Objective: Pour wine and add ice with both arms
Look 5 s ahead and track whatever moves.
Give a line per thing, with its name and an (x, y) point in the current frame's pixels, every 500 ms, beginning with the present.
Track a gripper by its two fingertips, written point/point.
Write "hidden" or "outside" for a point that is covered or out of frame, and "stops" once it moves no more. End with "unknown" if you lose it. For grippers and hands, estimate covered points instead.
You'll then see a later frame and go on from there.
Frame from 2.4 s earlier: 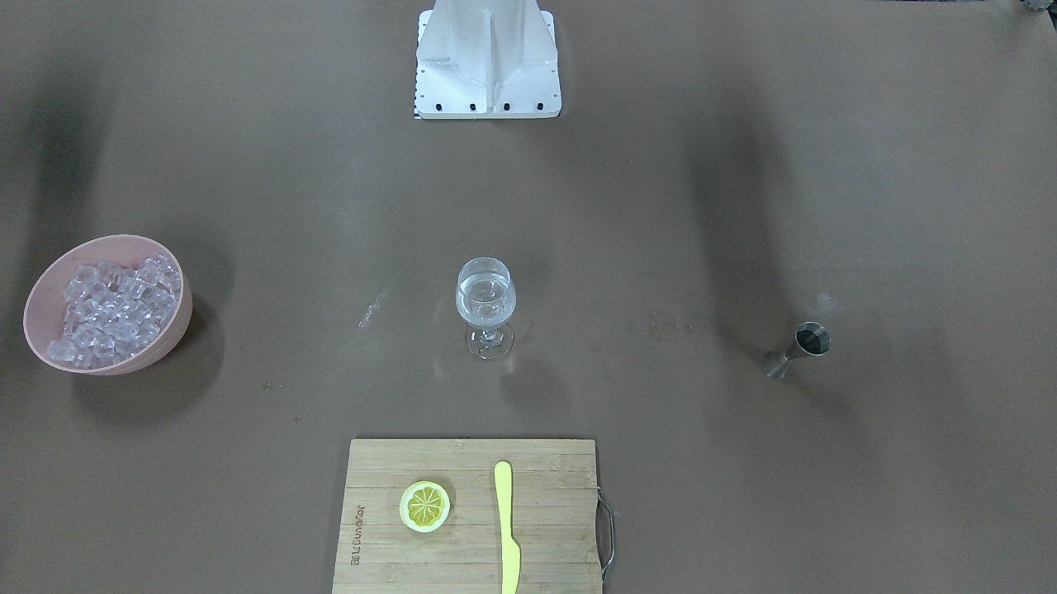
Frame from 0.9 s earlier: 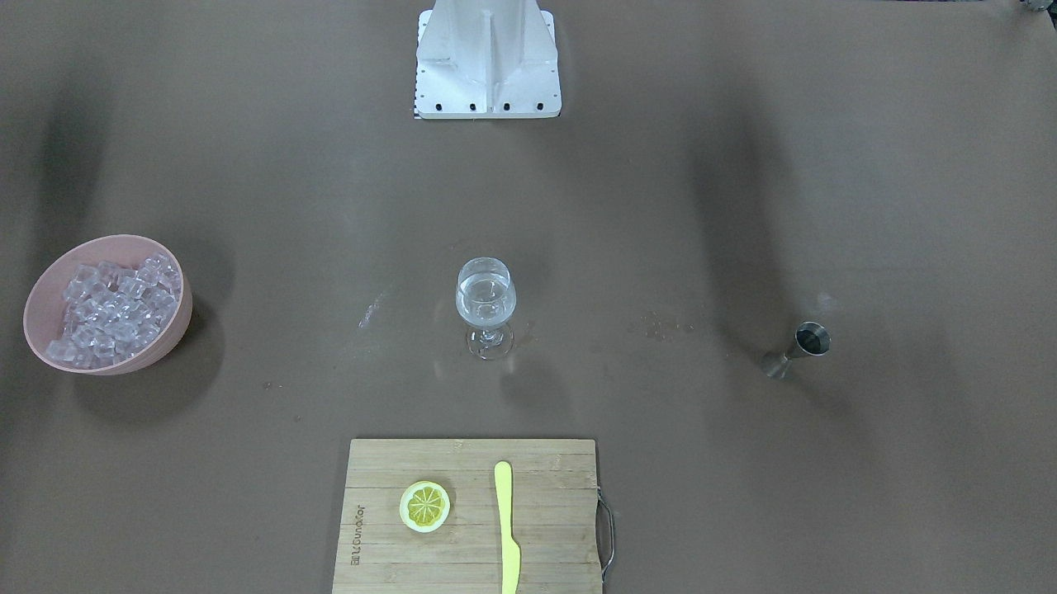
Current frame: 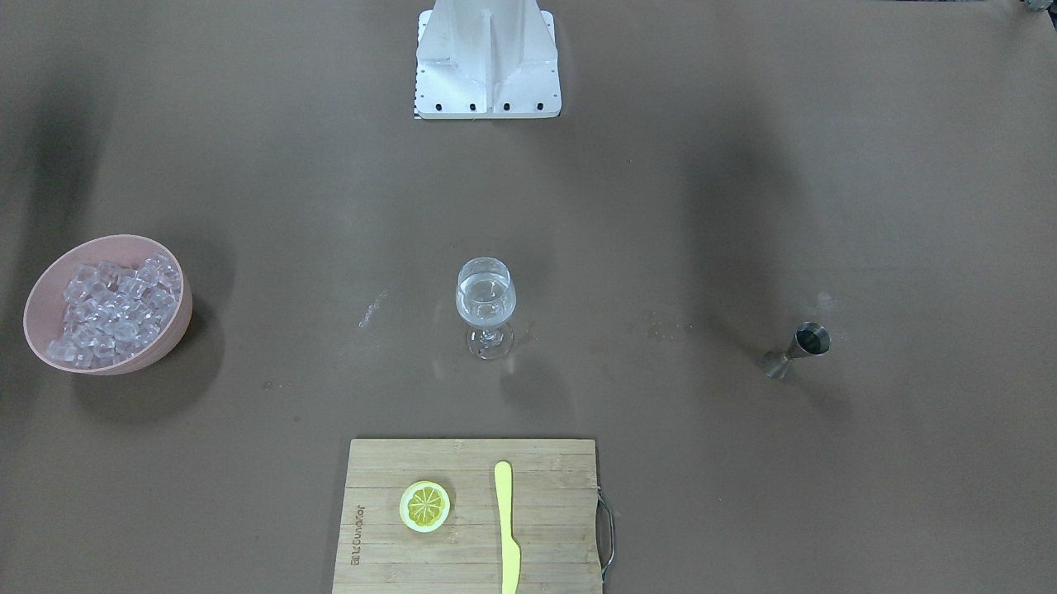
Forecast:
robot's left gripper: outside outside outside/(1024, 238) (943, 285)/(868, 277) (899, 289)/(829, 294) (900, 293)/(838, 310) (885, 307)/(828, 327) (861, 323)/(804, 344) (852, 331)/(795, 353) (850, 333)/(793, 355) (846, 338)/(790, 360)

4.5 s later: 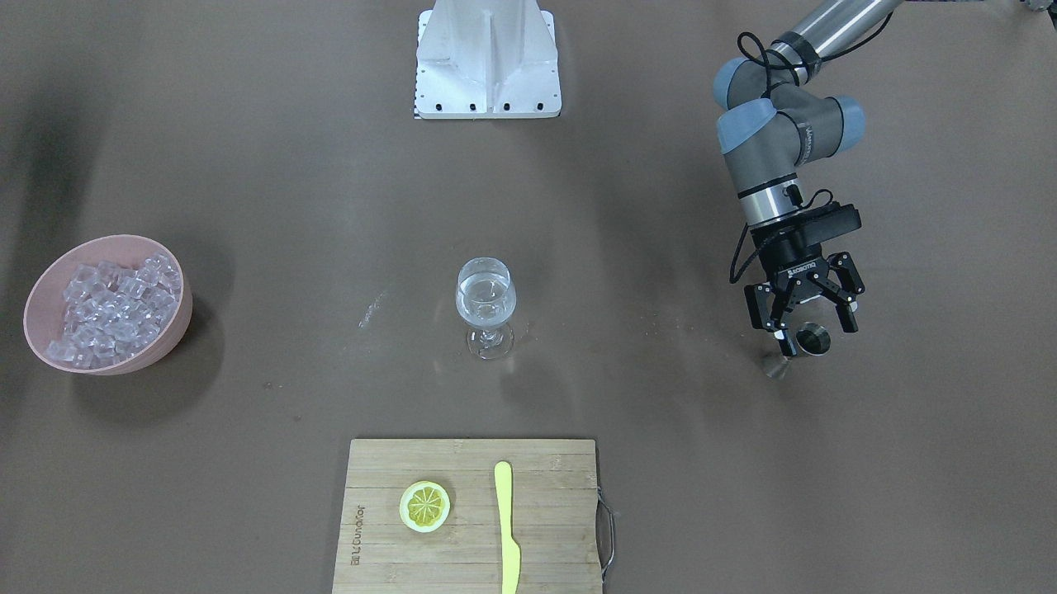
steel jigger: (798, 350) (798, 350) (798, 350) (798, 350) (798, 350) (798, 347) (778, 334) (747, 314) (715, 294) (681, 268) (653, 254)
robot's left gripper: (850, 333)/(793, 355) (846, 337)/(790, 360) (839, 349)/(785, 370) (830, 356)/(782, 374) (817, 366)/(794, 374) (809, 367)/(793, 372) (792, 364)/(779, 367) (756, 344)/(742, 344) (702, 315)/(688, 311) (680, 297)/(667, 291) (654, 277)/(642, 269)

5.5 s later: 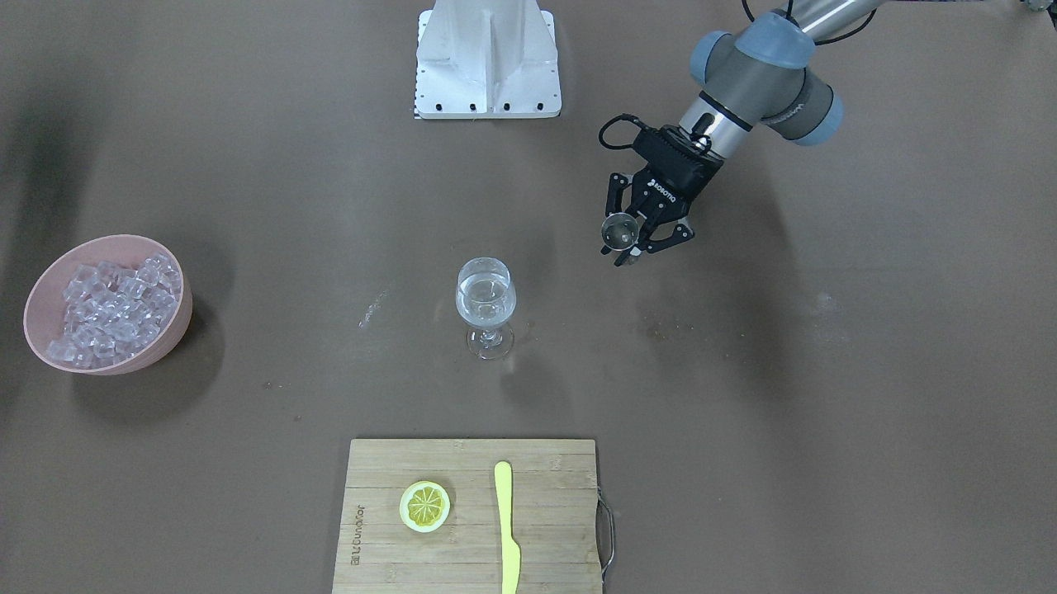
steel jigger: (623, 239) (572, 241) (536, 238) (529, 238) (527, 238) (523, 236) (520, 235) (517, 235) (518, 239) stops
robot's left gripper: (609, 265)/(599, 255) (562, 266)/(552, 257) (535, 263)/(525, 253) (531, 261)/(521, 251) (534, 261)/(524, 252) (528, 260)/(518, 251) (525, 259)/(515, 250) (524, 258)/(514, 249) (523, 262)/(513, 253) (526, 268)/(516, 259) (529, 269)/(519, 260)

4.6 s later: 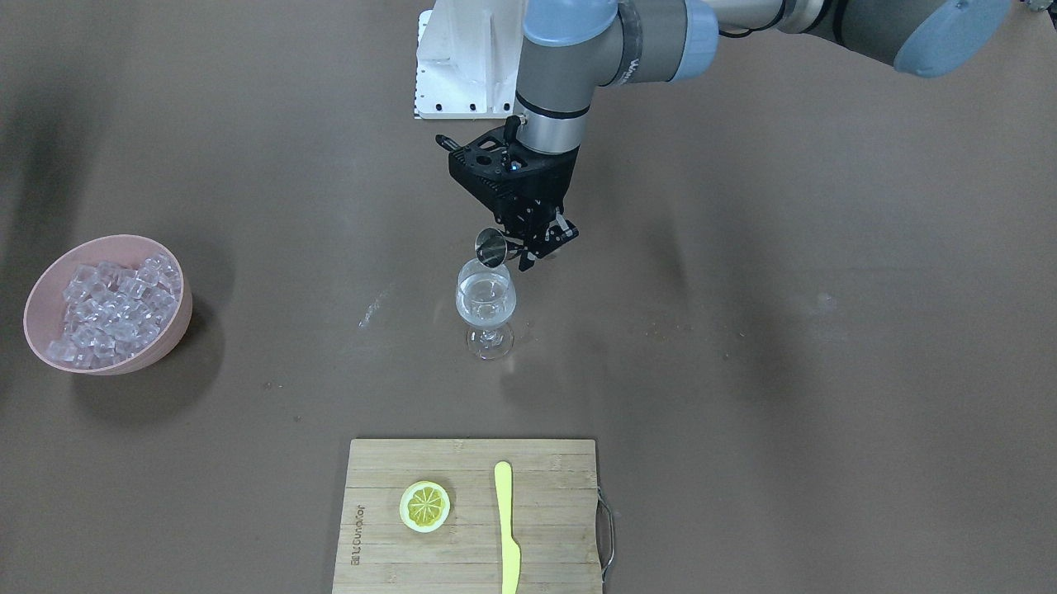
steel jigger: (520, 244) (519, 244) (517, 244) (523, 248) (530, 251) (538, 253) (546, 254) (547, 251) (542, 246) stops
robot's left gripper: (527, 269)/(517, 260) (529, 269)/(519, 259) (528, 264)/(518, 254) (537, 270)/(527, 260) (544, 273)/(535, 264) (554, 277)/(545, 268) (564, 278)/(556, 269) (563, 268)/(556, 260) stops

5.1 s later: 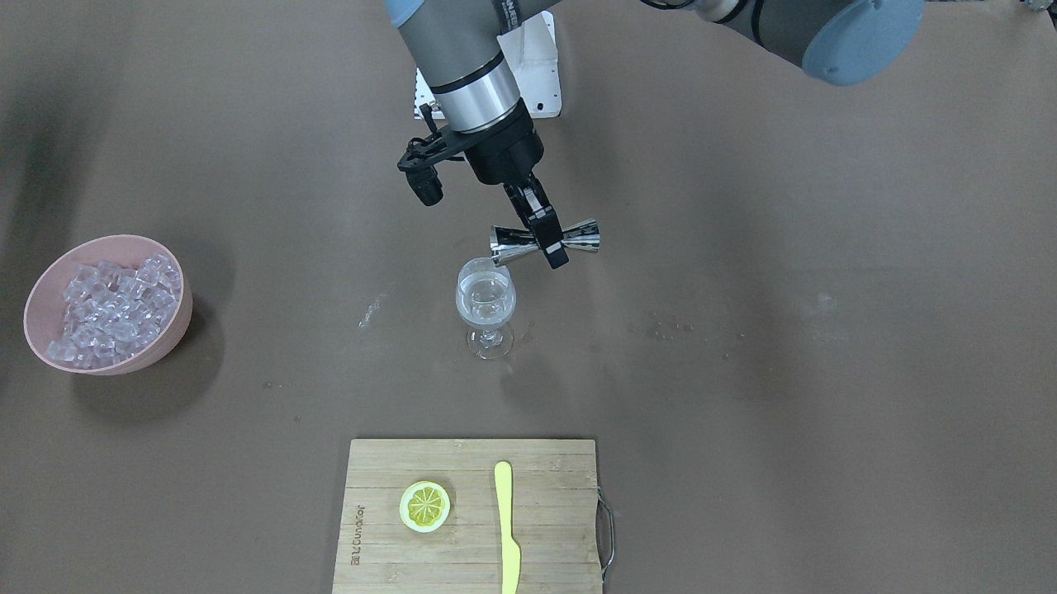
steel jigger: (543, 241) (538, 247) (538, 257) (582, 300) (643, 303) (708, 295) (773, 286) (830, 291) (872, 299) (852, 303) (832, 308)
robot's left gripper: (562, 265)/(557, 257) (553, 266)/(548, 258) (554, 282)/(548, 273) (589, 324)/(581, 313) (664, 343)/(653, 332) (713, 313)/(698, 306) (758, 303)/(742, 300) (827, 317)/(812, 318) (876, 325)/(861, 329) (859, 334)/(846, 340) (831, 330)/(819, 335)

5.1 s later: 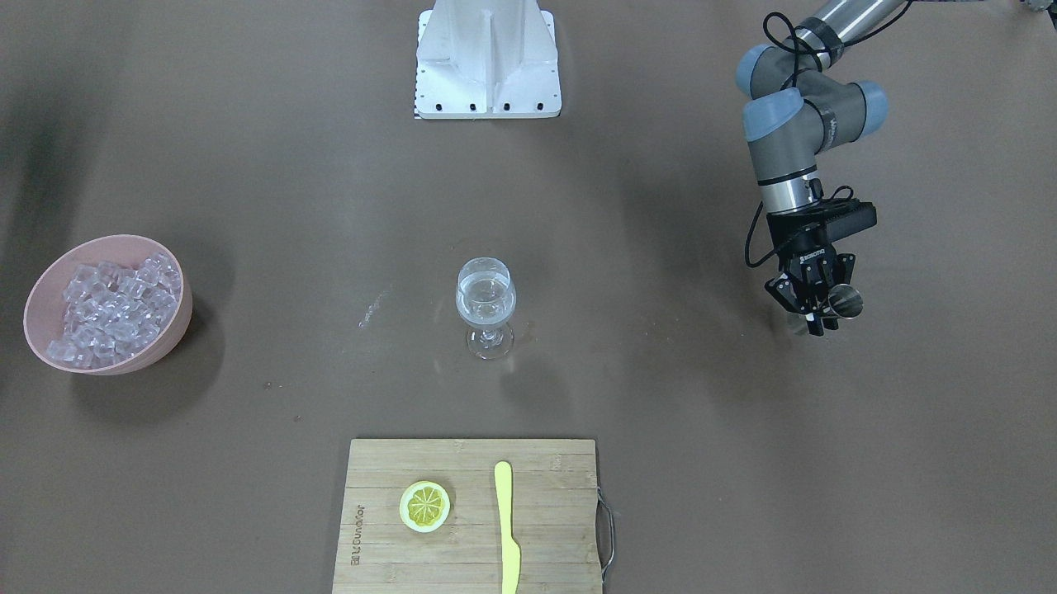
robot's left gripper: (830, 329)/(819, 334) (830, 326)/(818, 331) (829, 326)/(816, 331) (835, 320)/(805, 332) (842, 309)/(789, 327) (847, 293)/(790, 308) (856, 281)/(794, 292) (925, 269)/(853, 273) outside/(998, 247) outside outside

